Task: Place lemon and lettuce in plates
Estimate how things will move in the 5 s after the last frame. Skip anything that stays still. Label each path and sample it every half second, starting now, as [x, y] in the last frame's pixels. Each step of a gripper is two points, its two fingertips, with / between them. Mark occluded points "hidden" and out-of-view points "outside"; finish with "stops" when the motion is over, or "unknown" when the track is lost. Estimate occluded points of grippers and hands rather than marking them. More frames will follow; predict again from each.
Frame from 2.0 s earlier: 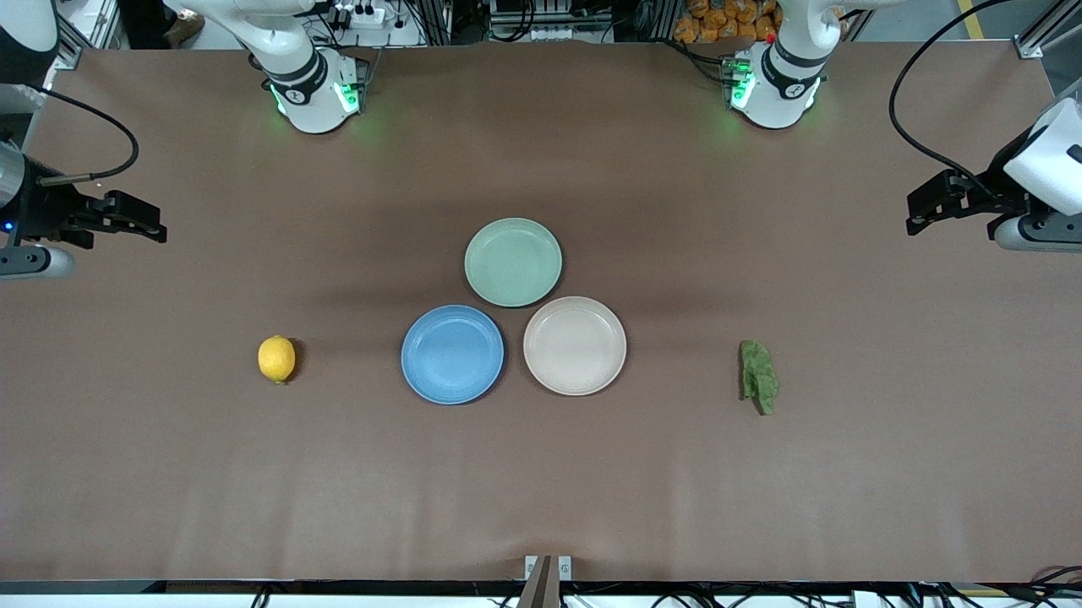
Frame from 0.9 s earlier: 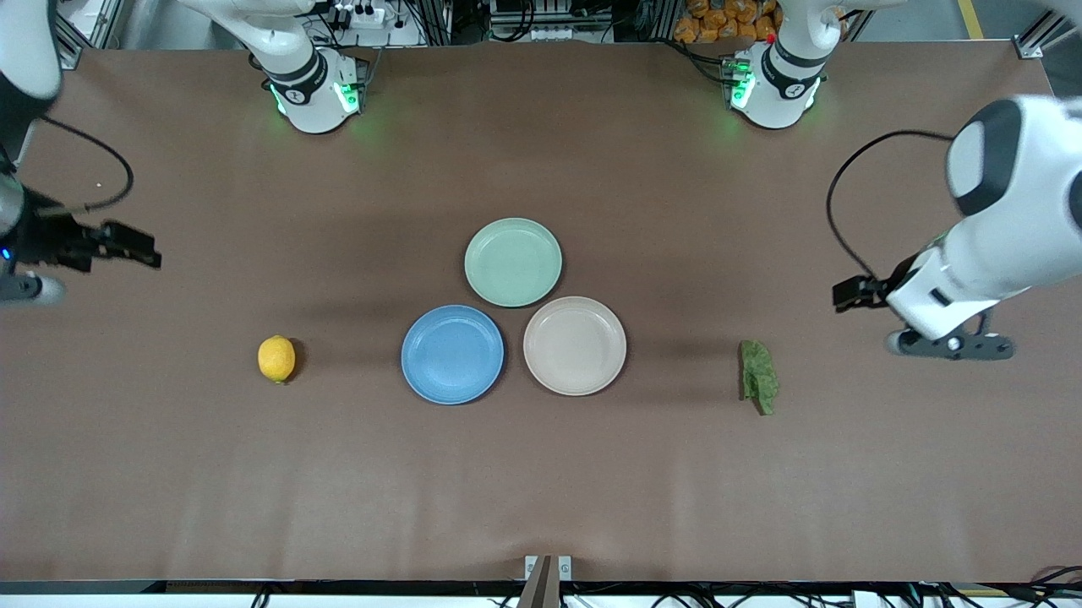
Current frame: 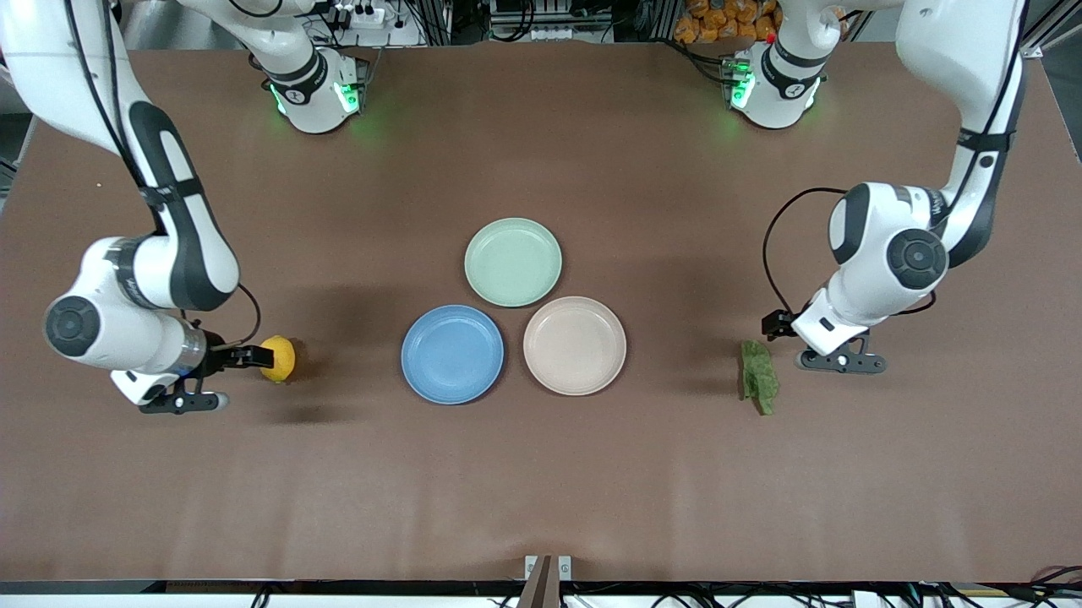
yellow lemon: [277, 358] [278, 358] [314, 355] [351, 351] [428, 344] [455, 341] [451, 347] stops
green lettuce leaf: [759, 377] [759, 377] [760, 378] [762, 379] [766, 380] [783, 377] [791, 372] hidden hidden hidden [632, 328]
robot's left gripper: [772, 338]/[821, 341] [746, 347]/[791, 348] [743, 358]/[787, 357] [746, 365]/[776, 364] [762, 369]/[763, 369] [773, 364]/[775, 364] [783, 351]/[785, 351] [756, 339]/[758, 339] [705, 322]/[706, 322] [657, 300]/[659, 299] [620, 302]/[622, 302]
robot's right gripper: [223, 365]/[268, 362] [249, 366]/[292, 363] [266, 364]/[294, 362] [294, 361]/[322, 361] [416, 349]/[445, 353] [442, 345]/[471, 349] [439, 355]/[471, 359] [413, 363]/[458, 368] [314, 375]/[368, 381] [178, 265]/[244, 267] [151, 232]/[218, 237]

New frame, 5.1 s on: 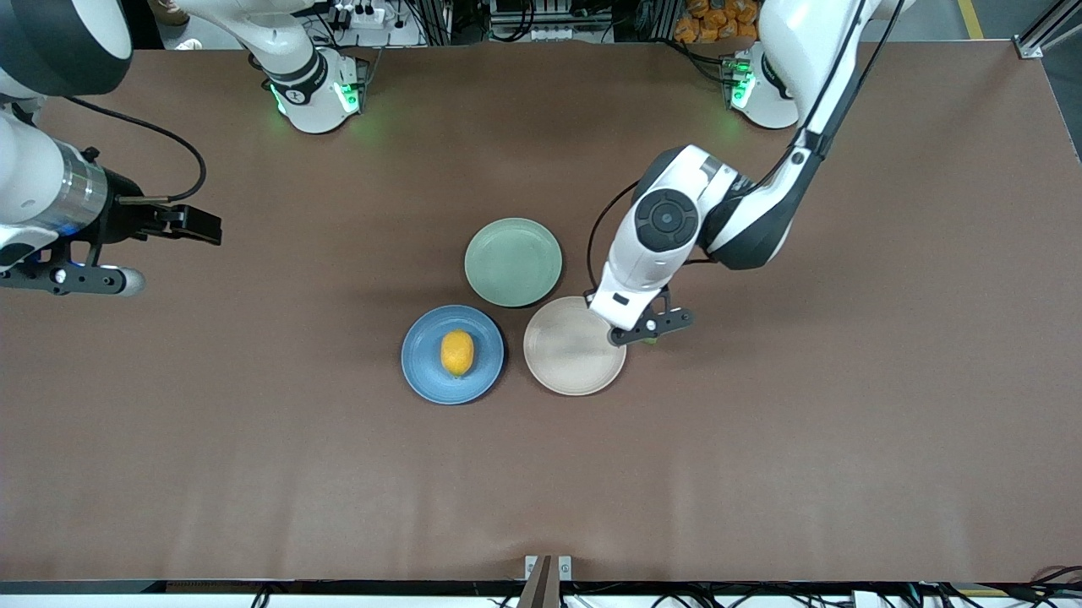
green lettuce leaf: [632, 328] [598, 341] [585, 343] stops
robot's left gripper: [615, 304]/[617, 304] [581, 324]/[583, 324] [561, 336]/[586, 329] [598, 330]/[650, 319] [740, 284]/[803, 276] [819, 247]/[887, 237] [839, 243]/[908, 235] [866, 238]/[937, 232] [882, 239]/[953, 231] [891, 236]/[962, 229] [899, 234]/[972, 232]
robot's right gripper: [150, 233]/[217, 237] [145, 234]/[212, 237] [141, 234]/[208, 236] [141, 234]/[208, 236] [129, 231]/[196, 233] [119, 226]/[185, 228] [116, 226]/[182, 228] [117, 227]/[183, 229] [115, 235]/[181, 238] stops

